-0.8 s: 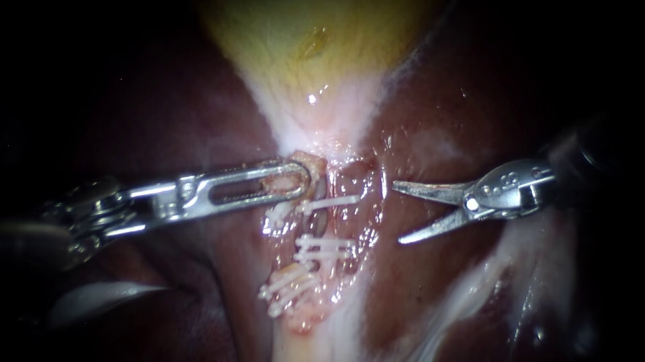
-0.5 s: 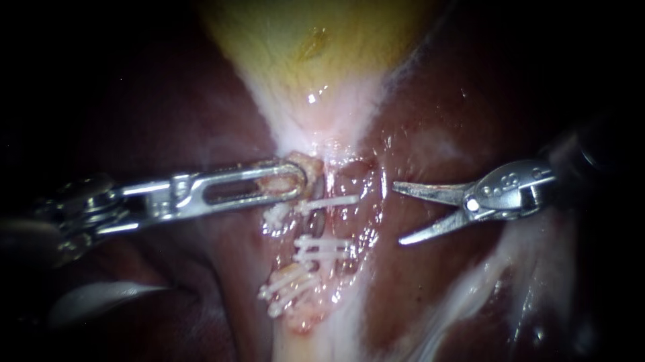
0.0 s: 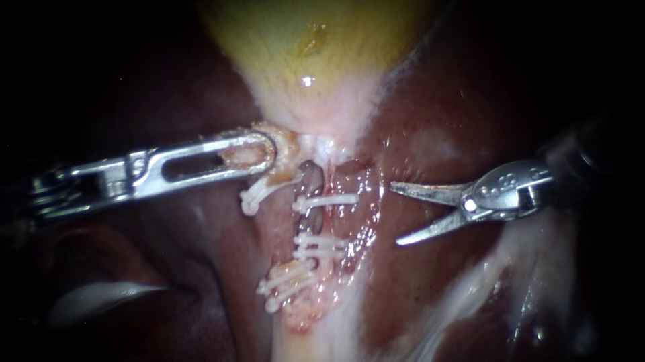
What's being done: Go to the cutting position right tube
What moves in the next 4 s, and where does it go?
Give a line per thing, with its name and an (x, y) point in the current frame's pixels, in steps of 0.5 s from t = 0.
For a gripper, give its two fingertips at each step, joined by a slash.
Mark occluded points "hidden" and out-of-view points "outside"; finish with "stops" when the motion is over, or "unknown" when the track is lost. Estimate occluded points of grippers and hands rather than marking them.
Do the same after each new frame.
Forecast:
tan duct stump with white clip: (263, 161) (257, 157) (257, 157) (257, 157) (256, 156) (254, 154) stops
thin red tube with white clips: (328, 213) (326, 212) (326, 212) (325, 212) (323, 213) (321, 214) (317, 214) (305, 212) (298, 211)
left gripper: (273, 148)/(276, 155) (265, 142)/(268, 149) (265, 142)/(268, 149) (265, 142)/(268, 149) (263, 142)/(266, 149) (260, 139)/(263, 146) stops
right gripper: (390, 186)/(396, 242) (380, 176)/(375, 230) (364, 190)/(353, 232) (347, 204)/(331, 235) (324, 210)/(310, 242) (311, 213)/(302, 246) (296, 214)/(292, 248) (272, 210)/(271, 245) (257, 208)/(259, 243)

